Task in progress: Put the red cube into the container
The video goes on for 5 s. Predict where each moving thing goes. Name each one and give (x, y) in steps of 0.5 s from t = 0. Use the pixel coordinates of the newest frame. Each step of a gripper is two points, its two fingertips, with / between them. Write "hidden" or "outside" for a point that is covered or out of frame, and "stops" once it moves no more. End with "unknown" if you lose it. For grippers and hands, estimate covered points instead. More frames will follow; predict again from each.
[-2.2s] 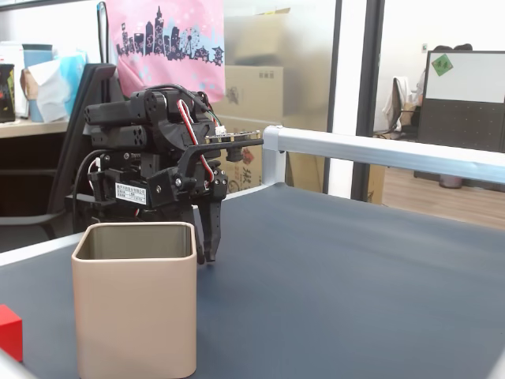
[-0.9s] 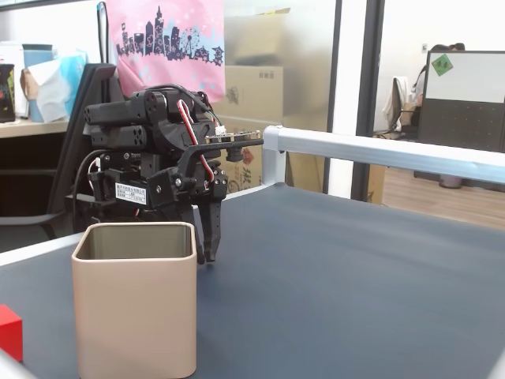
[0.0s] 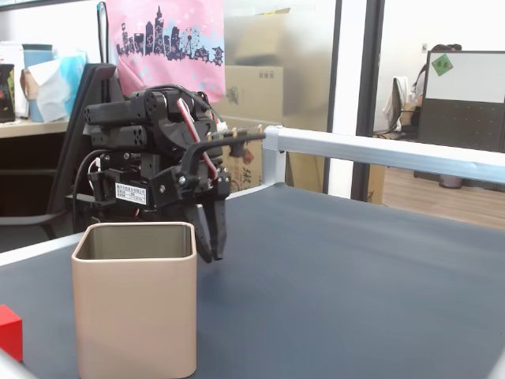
red cube: (3, 334) (3, 334) (3, 334) (3, 334) (3, 334) (3, 334) (3, 334) (3, 334) (3, 334) (3, 334) (1, 317)
black robot gripper: (208, 261)/(219, 259) (227, 221)/(238, 219) (169, 159)/(186, 160) (78, 154)/(97, 159) (35, 202)/(48, 210) (0, 252)/(8, 263) (0, 299)/(8, 315) (0, 312)/(30, 334) (0, 321)/(36, 345) (0, 324)/(19, 344) (0, 309)/(11, 326)

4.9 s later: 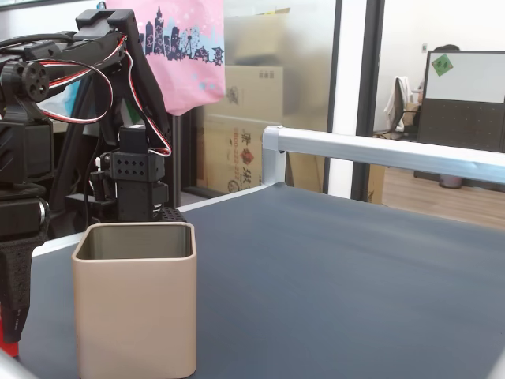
red cube: (1, 332) (1, 258) (67, 217) (149, 183) (146, 186) (137, 188) (137, 194) hidden hidden hidden hidden
black robot gripper: (0, 324)/(11, 341) (0, 251)/(13, 263) (56, 210)/(90, 220) (126, 178)/(185, 185) (123, 181)/(179, 185) (111, 177)/(171, 182) (104, 174)/(182, 172) (93, 172)/(210, 152) (86, 171)/(212, 146) (138, 167)/(223, 152) (204, 163)/(239, 160)

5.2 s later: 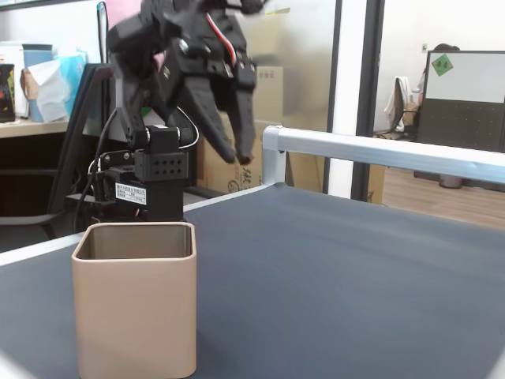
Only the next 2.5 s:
black robot gripper: (230, 161)/(245, 163) (226, 226)/(237, 225) (207, 262)/(217, 260) (201, 263)/(211, 261) stops

